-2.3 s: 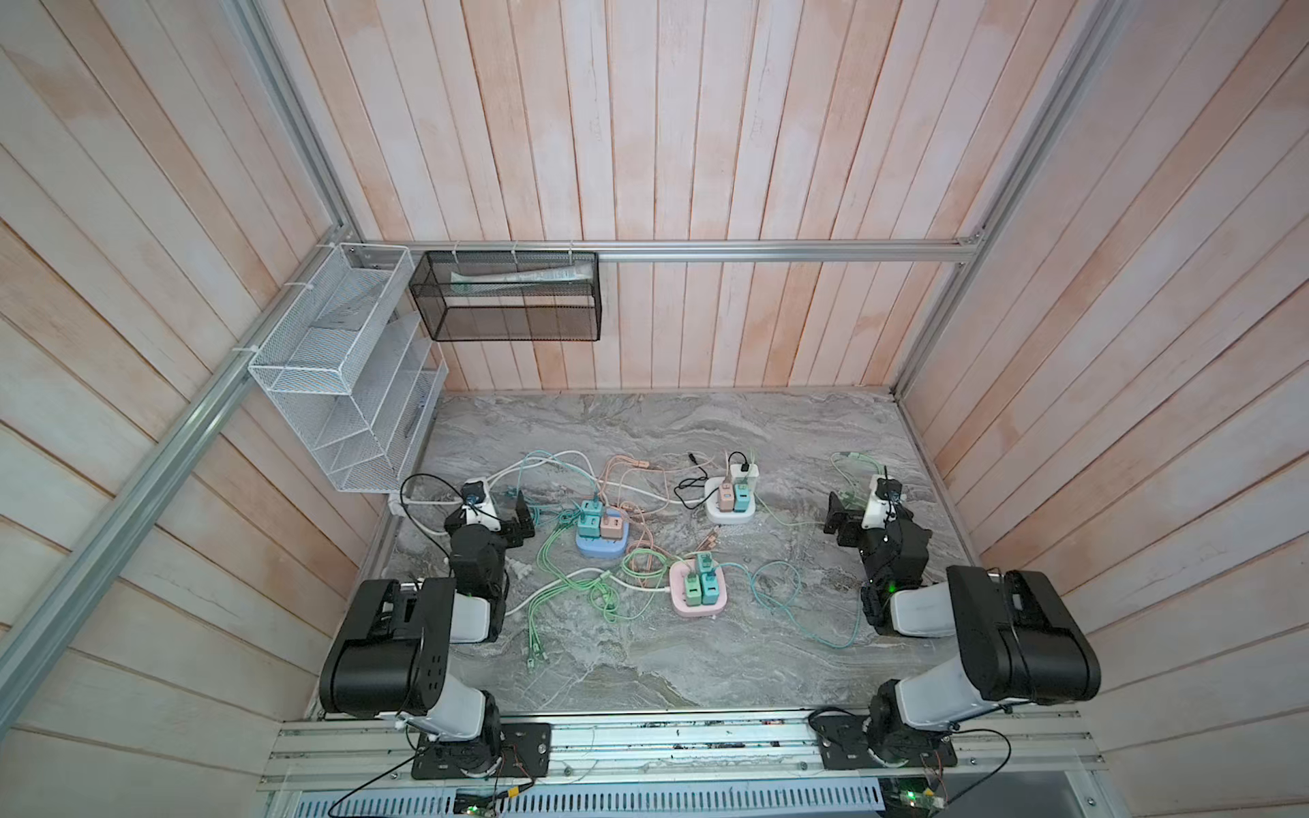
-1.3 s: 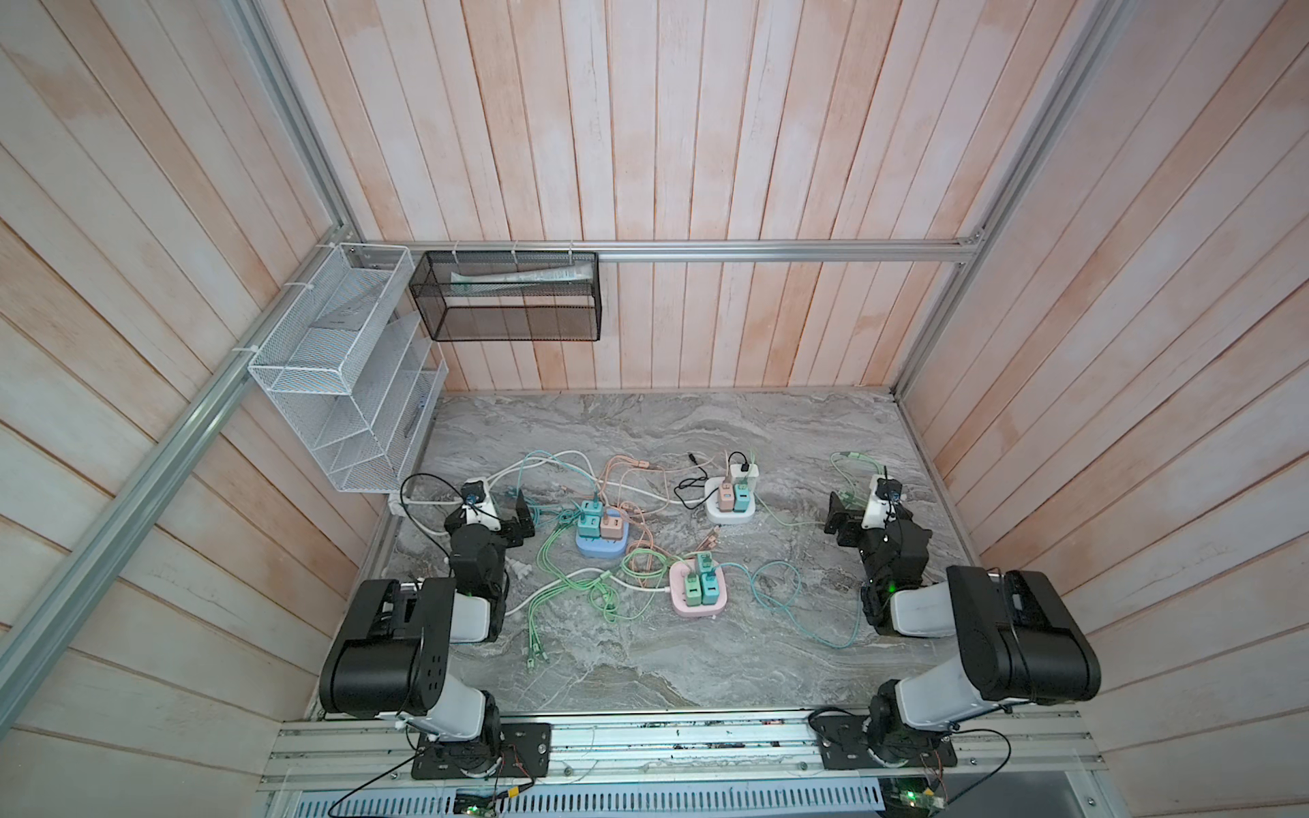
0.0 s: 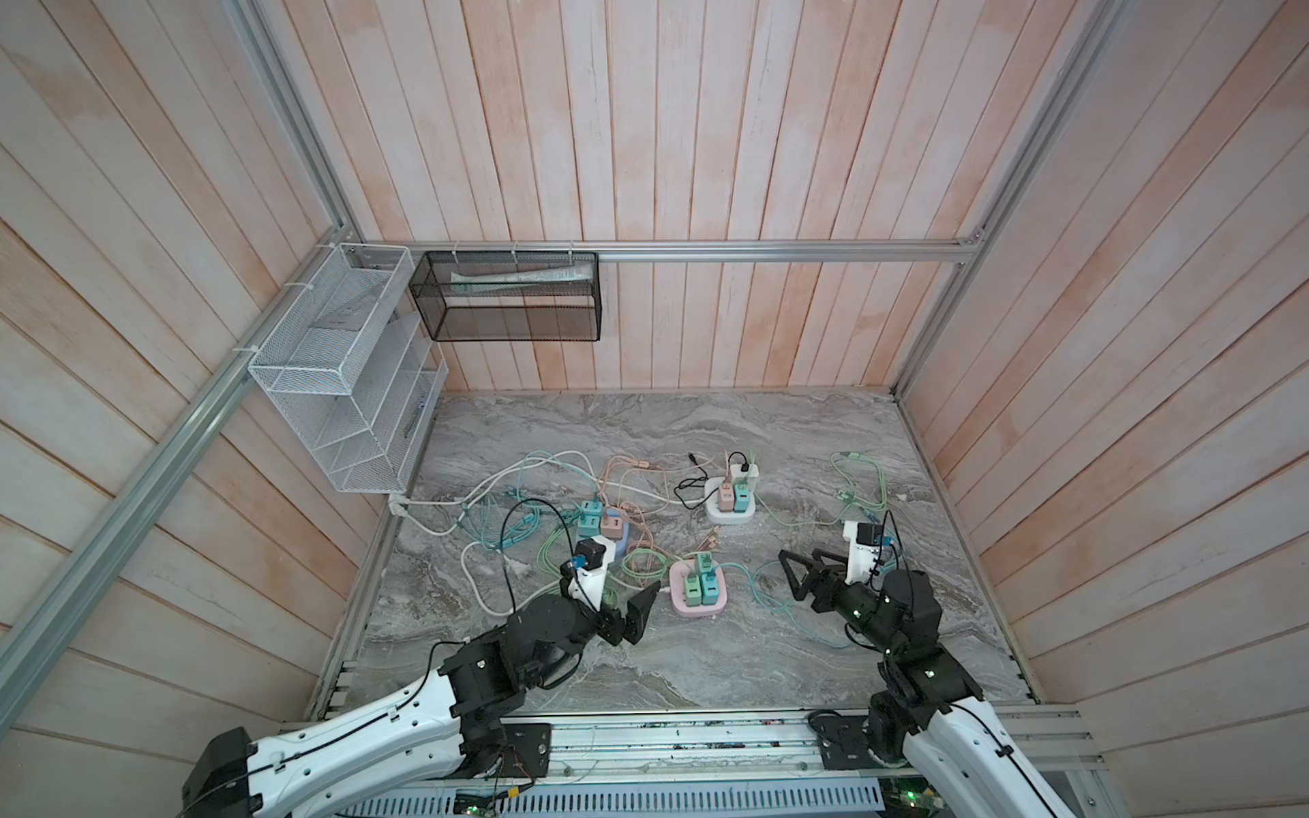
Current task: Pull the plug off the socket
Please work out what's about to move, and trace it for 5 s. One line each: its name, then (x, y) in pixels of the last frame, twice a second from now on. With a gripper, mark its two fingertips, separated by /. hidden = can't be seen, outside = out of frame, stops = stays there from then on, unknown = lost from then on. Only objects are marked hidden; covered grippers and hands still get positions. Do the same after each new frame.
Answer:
robot's left gripper: (612, 557)/(658, 584) (642, 591)/(682, 625) (669, 579)/(695, 610) (685, 577)/(703, 604) (694, 579)/(707, 598) (704, 575)/(724, 594) stops
robot's right gripper: (783, 552)/(812, 552) (750, 588)/(777, 583) (728, 589)/(755, 583) (718, 588)/(742, 581) (716, 583)/(737, 577) (729, 574)/(749, 569) stops

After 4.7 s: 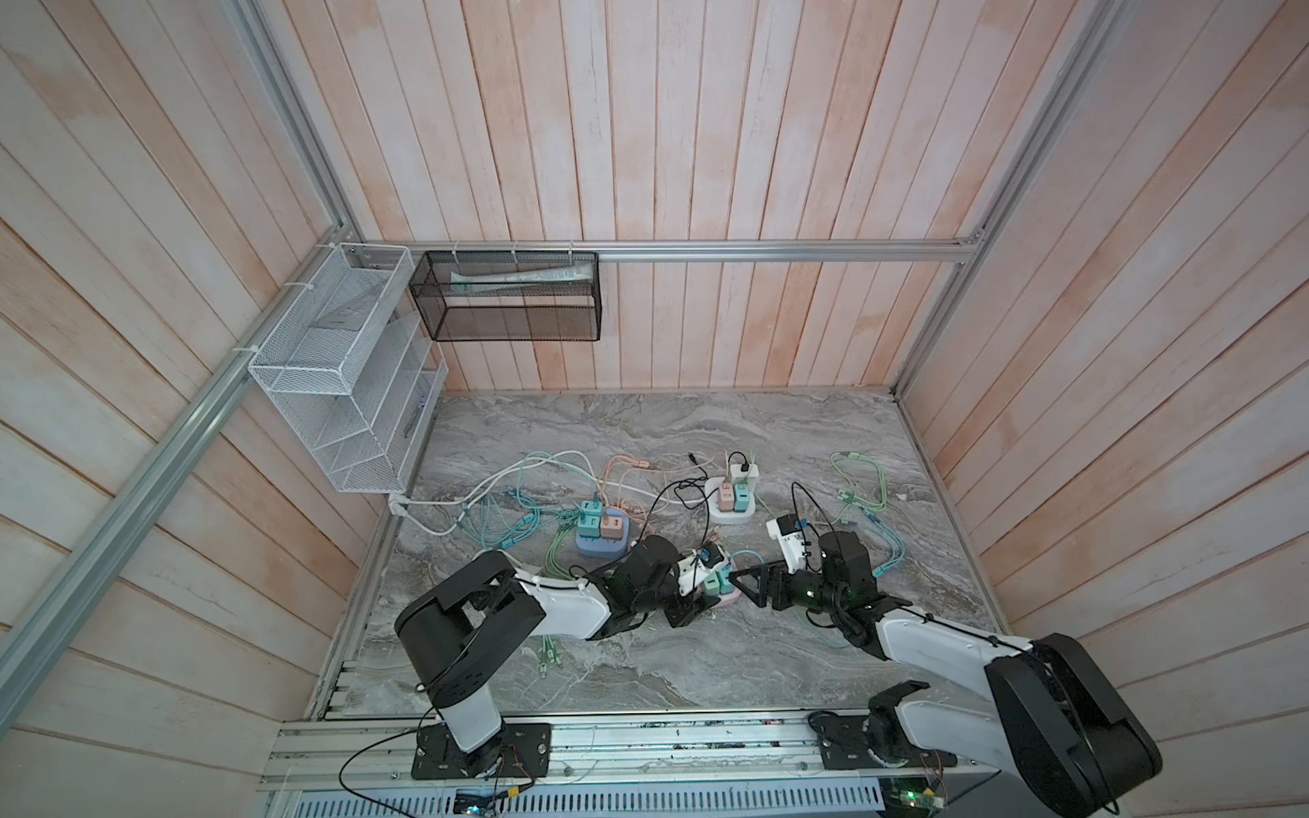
light green plug: (710, 581) (710, 581) (710, 578) (710, 577) (710, 576) (710, 575) (710, 575) (709, 570) (700, 567) (682, 577) (664, 565)
robot's left gripper: (704, 574)/(718, 601) (705, 574)/(716, 594) (705, 573)/(716, 593) (706, 574)/(716, 594) (706, 574)/(717, 593) (702, 571)/(714, 589) (701, 573)/(714, 590) (701, 564)/(714, 582) (700, 559)/(713, 577) (677, 573)/(692, 589) (661, 568)/(677, 579)

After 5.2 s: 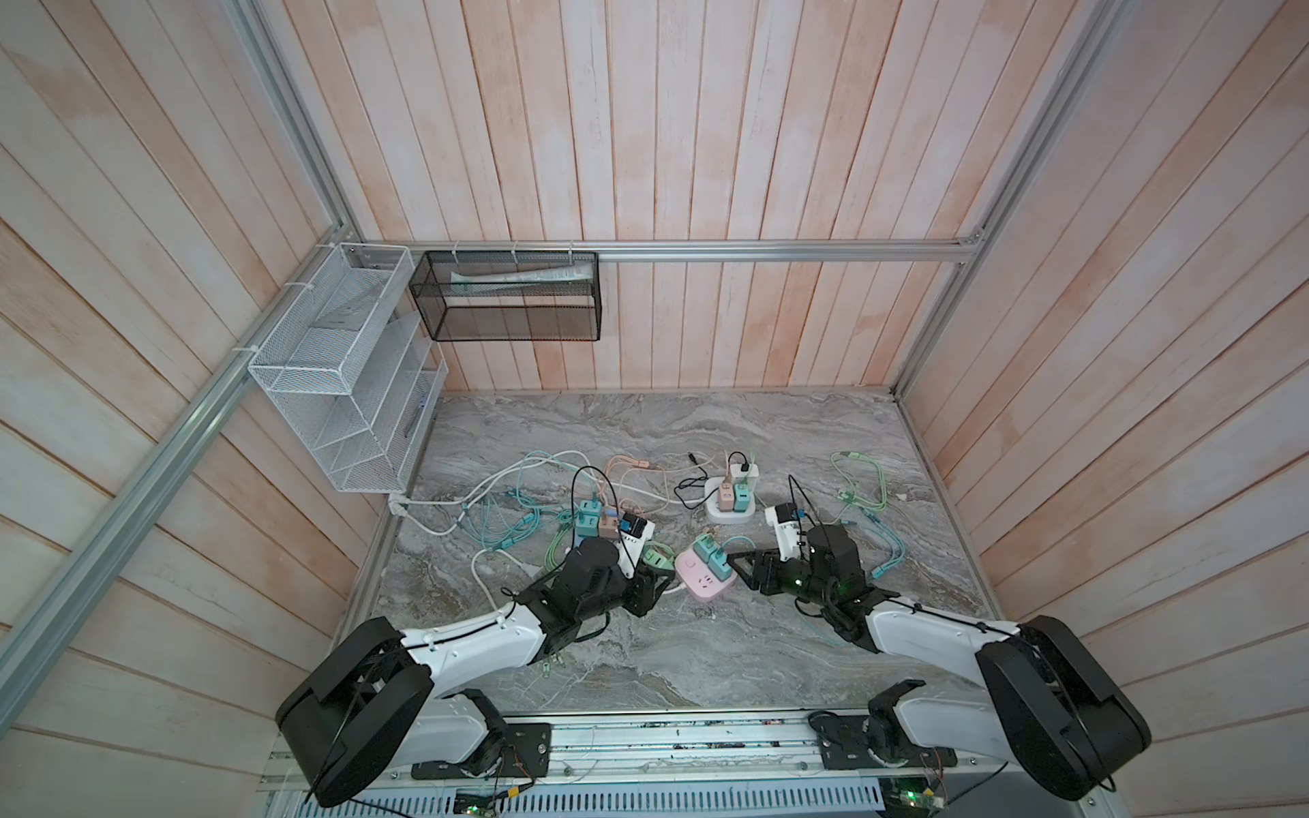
light green plug: (657, 558) (650, 569) (654, 581) (661, 599) (662, 613) stops
robot's left gripper: (656, 566)/(672, 575) (650, 578)/(667, 585) (651, 572)/(675, 581) (637, 568)/(667, 578) (626, 577)/(658, 586) (627, 553)/(665, 564) (645, 540)/(686, 557) (653, 551)/(692, 570) stops
robot's right gripper: (730, 558)/(746, 557) (731, 559)/(750, 557) (737, 560)/(761, 556) (753, 550)/(780, 544) (743, 555)/(770, 546) (739, 560)/(765, 548) (724, 583)/(747, 571) (721, 585)/(741, 574) (720, 573)/(740, 563) (716, 578)/(732, 569) (717, 575)/(727, 569)

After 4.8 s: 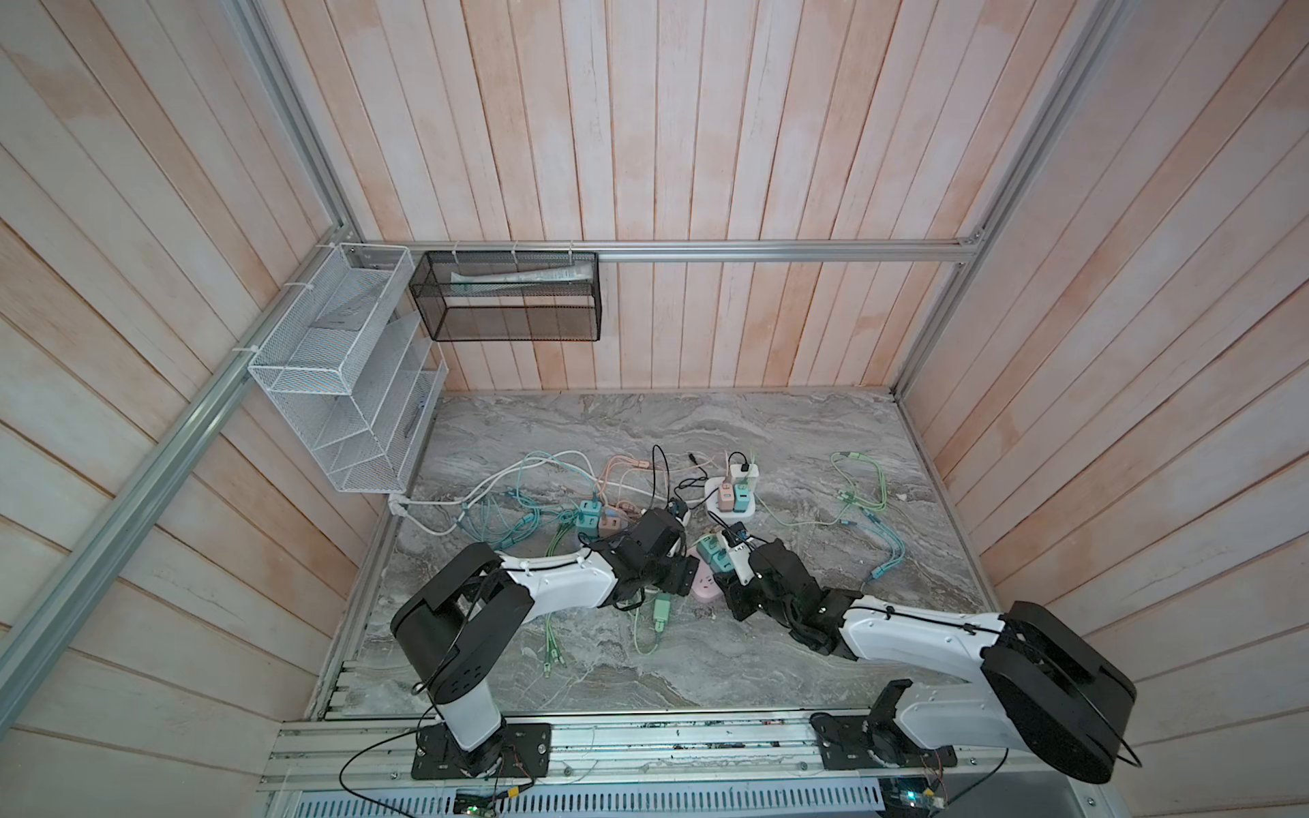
teal plug: (722, 562) (722, 562) (723, 562) (727, 560) (728, 560) (728, 560) (728, 558) (726, 552) (733, 543) (748, 544) (767, 550)
robot's right gripper: (715, 576)/(728, 568) (717, 575)/(726, 569) (719, 575)/(729, 570) (723, 575)/(733, 570) (726, 574)/(736, 569) (725, 574)/(736, 569) (728, 572)/(739, 569) (724, 568)/(735, 564) (728, 564)/(739, 561) (727, 559)/(739, 556) (756, 560)/(767, 559)

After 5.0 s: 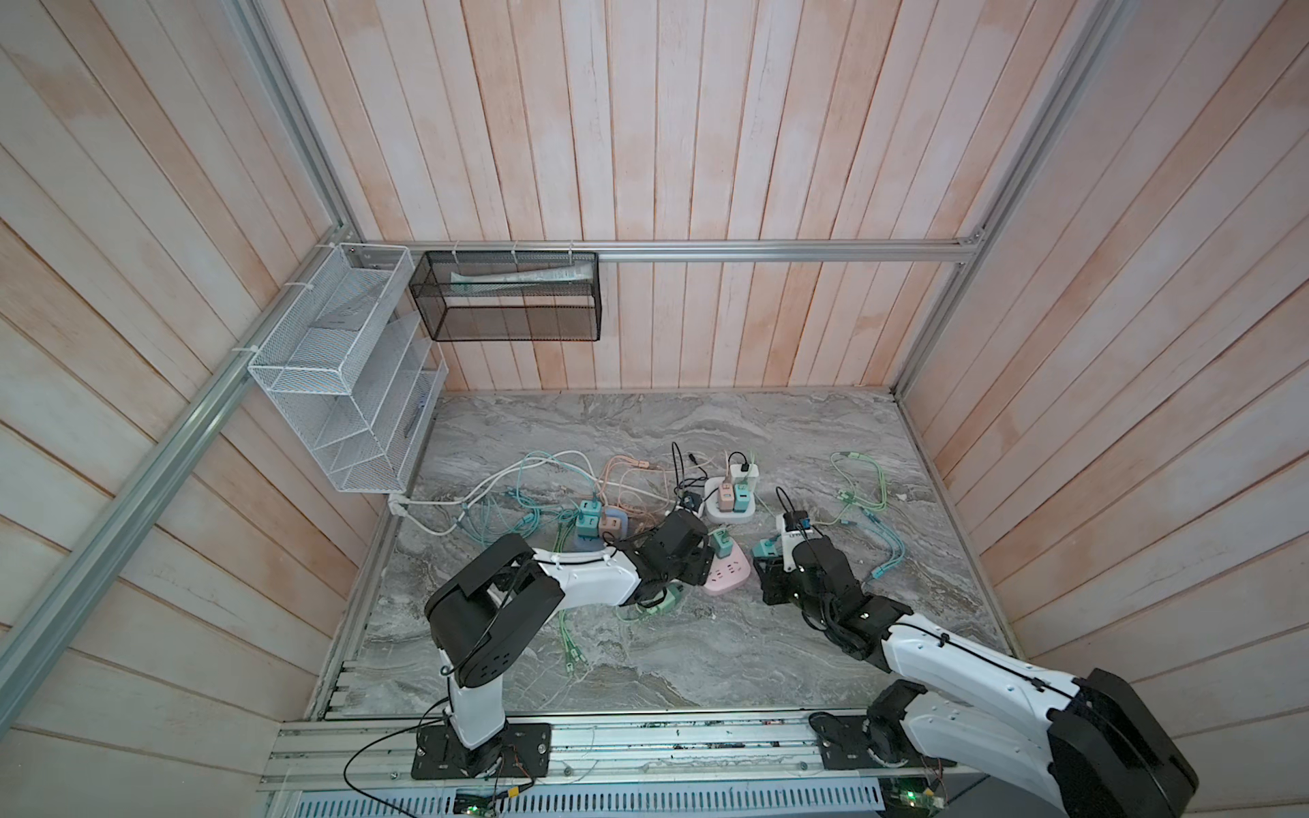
robot's left gripper: (673, 543)/(708, 557) (675, 549)/(708, 567) (675, 549)/(708, 567) (675, 549)/(708, 567) (675, 550)/(708, 568) stops
robot's right gripper: (756, 560)/(767, 559) (767, 565)/(776, 567) (769, 572)/(778, 574) (771, 571)/(790, 577) (768, 556)/(787, 560) (738, 565)/(753, 562) (723, 566)/(737, 561) (716, 563)/(726, 559) stops

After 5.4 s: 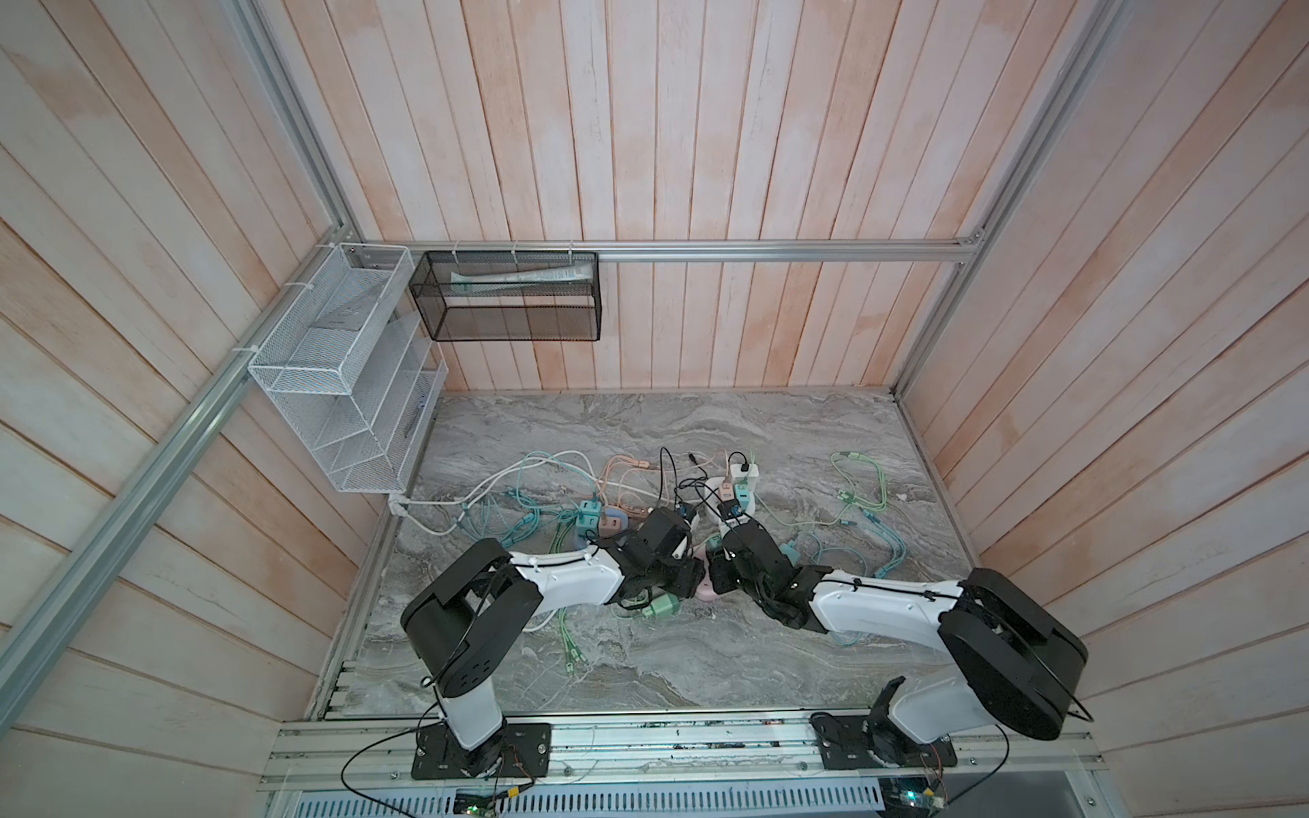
pink power strip: (714, 571) (715, 569) (716, 567) (719, 568) (722, 570) (724, 569) (725, 567) (732, 578) (736, 585) stops
mint green plug: (718, 544) hidden hidden hidden hidden hidden (744, 540) (759, 544) stops
robot's right gripper: (707, 553)/(721, 549) (711, 549)/(722, 546) (714, 551)/(725, 547) (718, 551)/(729, 547) (720, 550)/(731, 547) (715, 544)/(726, 541) (721, 543)/(732, 540) (755, 549)/(766, 548) stops

